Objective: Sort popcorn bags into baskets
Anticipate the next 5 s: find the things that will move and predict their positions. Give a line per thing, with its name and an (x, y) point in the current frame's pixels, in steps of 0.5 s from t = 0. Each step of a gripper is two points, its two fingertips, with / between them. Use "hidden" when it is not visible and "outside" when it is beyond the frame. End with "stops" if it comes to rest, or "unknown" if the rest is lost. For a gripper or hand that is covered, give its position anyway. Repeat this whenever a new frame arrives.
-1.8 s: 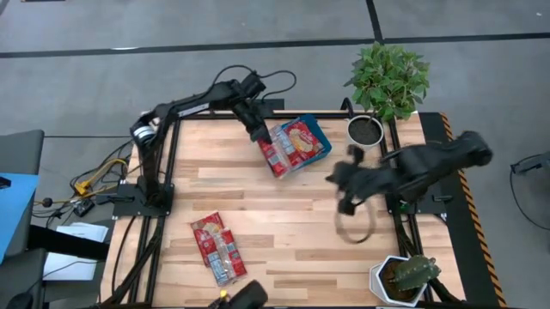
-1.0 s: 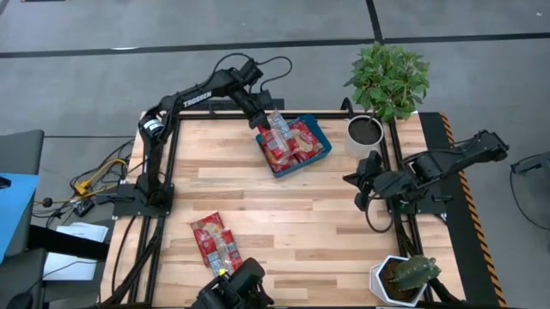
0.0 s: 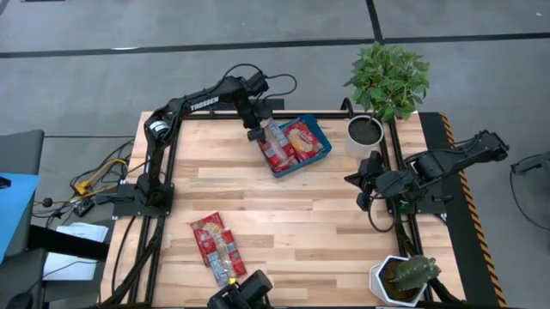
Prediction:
red popcorn bag: (276, 144) (278, 147) (279, 148) (279, 149) (280, 153) stops
red popcorn bag: (224, 257) (224, 257) (224, 257) (224, 257) (224, 257) (224, 257) (225, 257) (227, 260) (229, 262) (233, 261) (241, 243)
red and yellow popcorn bag: (212, 239) (212, 239) (212, 239) (212, 239) (212, 239) (212, 239) (213, 240) (215, 244) (217, 248) (219, 249) (225, 239)
robot's left gripper: (264, 135)/(266, 142) (266, 123)/(268, 135) (270, 108)/(273, 117) (271, 124)/(271, 126) (272, 138)/(272, 138) (260, 143)/(260, 143) (216, 193)/(217, 195) (210, 223)/(213, 234) (215, 233)/(217, 246) (216, 244)/(216, 246) (230, 231)/(230, 231)
robot's right gripper: (345, 180)/(345, 179) (345, 180)/(345, 179) (345, 182)/(345, 180) (345, 181)/(345, 180) (345, 181)/(345, 180) (345, 181)/(345, 180) (341, 183)/(342, 181) (333, 191)/(334, 188) (323, 207)/(324, 203) stops

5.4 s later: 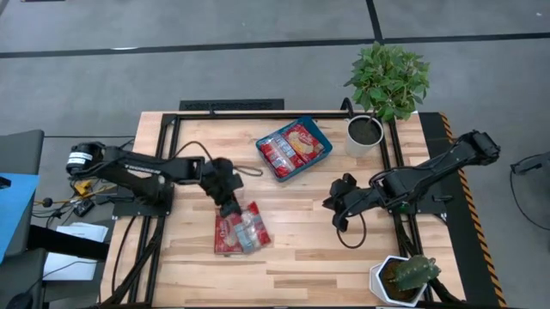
red popcorn bag: (247, 228) (256, 209) (265, 190) (267, 187) (261, 203) (261, 203) (264, 206) (264, 208) stops
robot's left gripper: (243, 212)/(243, 212) (256, 178)/(256, 178) (270, 148)/(270, 148) (281, 142)/(281, 142) (238, 166)/(239, 168) (247, 178)/(251, 182) (251, 200)/(253, 205) (253, 214)/(255, 219) (250, 225)/(252, 228) (256, 192)/(258, 196) (251, 187)/(253, 194)
robot's right gripper: (323, 207)/(324, 203) (327, 203)/(328, 200) (328, 203)/(328, 200) (329, 204)/(330, 201) (327, 202)/(329, 200) (305, 211)/(305, 211) (295, 220)/(295, 219) (280, 212)/(281, 211) (275, 202)/(275, 202) (277, 219)/(277, 218) (278, 222)/(278, 221)

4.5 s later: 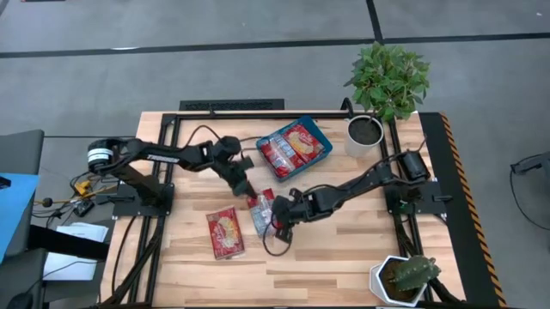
red popcorn bag: (265, 212) (265, 212) (264, 211) (262, 208) (260, 207) (263, 210) (291, 144) (302, 136) (303, 142) stops
robot's left gripper: (256, 192)/(258, 196) (251, 187)/(253, 194) (253, 194)/(254, 201) (253, 196)/(254, 203) (253, 200)/(254, 203) (258, 201)/(258, 201) (283, 137)/(283, 137) (298, 126)/(298, 126) (300, 133)/(301, 136) (288, 122)/(292, 132) (260, 134)/(261, 141)
robot's right gripper: (277, 219)/(277, 218) (278, 222)/(278, 221) (280, 229)/(280, 228) (278, 225)/(278, 224) (276, 215)/(277, 214) (304, 200)/(304, 199) (329, 192)/(330, 192) (333, 195)/(333, 195) stops

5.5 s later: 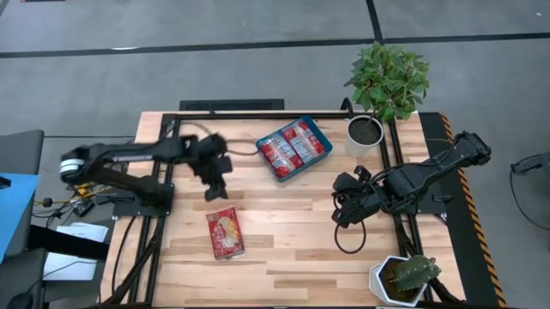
red and yellow popcorn bag: (225, 233) (225, 233) (227, 236) (228, 238) (235, 240) (255, 215) (263, 182) (259, 182) (257, 182) (257, 181) (257, 188)
robot's left gripper: (227, 186)/(229, 197) (220, 196)/(222, 208) (219, 209)/(219, 220) (222, 220)/(222, 221) (239, 220)/(239, 220) (259, 197)/(259, 197) (267, 165)/(267, 165) (251, 157)/(251, 157) (245, 160)/(249, 171) (243, 169)/(249, 180) (246, 182)/(246, 183)

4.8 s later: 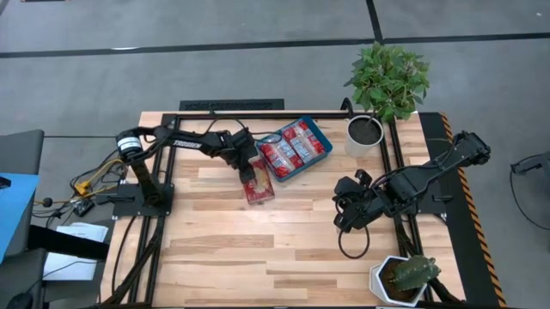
red and yellow popcorn bag: (256, 180) (257, 195) (260, 190) (272, 174) (273, 147) (272, 145) (277, 151) stops
robot's left gripper: (244, 175)/(246, 179) (245, 187)/(245, 187) (254, 177)/(254, 177) (264, 163)/(264, 163) (259, 132)/(259, 132) (263, 139)/(263, 139) (264, 137)/(265, 137) (265, 132)/(267, 135) (267, 109)/(264, 111) (242, 122)/(238, 127) (225, 153)/(222, 158)
robot's right gripper: (333, 201)/(334, 199) (333, 201)/(334, 199) (335, 199)/(336, 198) (336, 198)/(337, 197) (336, 198)/(337, 197) (335, 195)/(336, 193) (336, 194)/(337, 192) (335, 191)/(336, 190) (341, 156)/(342, 155) (380, 134)/(381, 132) (367, 149)/(368, 148)

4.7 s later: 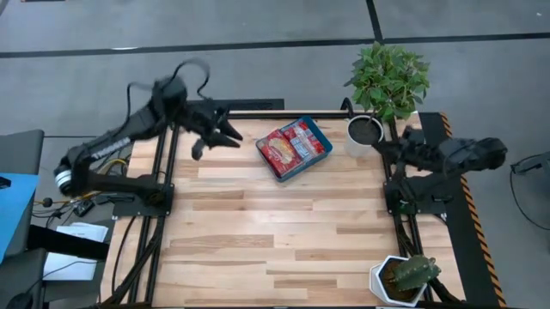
robot's left gripper: (241, 137)/(238, 143) (212, 158)/(210, 163) (211, 173)/(209, 178) (212, 184)/(210, 189) (215, 189)/(213, 195) stops
robot's right gripper: (371, 144)/(371, 144) (369, 147)/(369, 147) (363, 149)/(364, 148) (351, 156)/(351, 156) stops

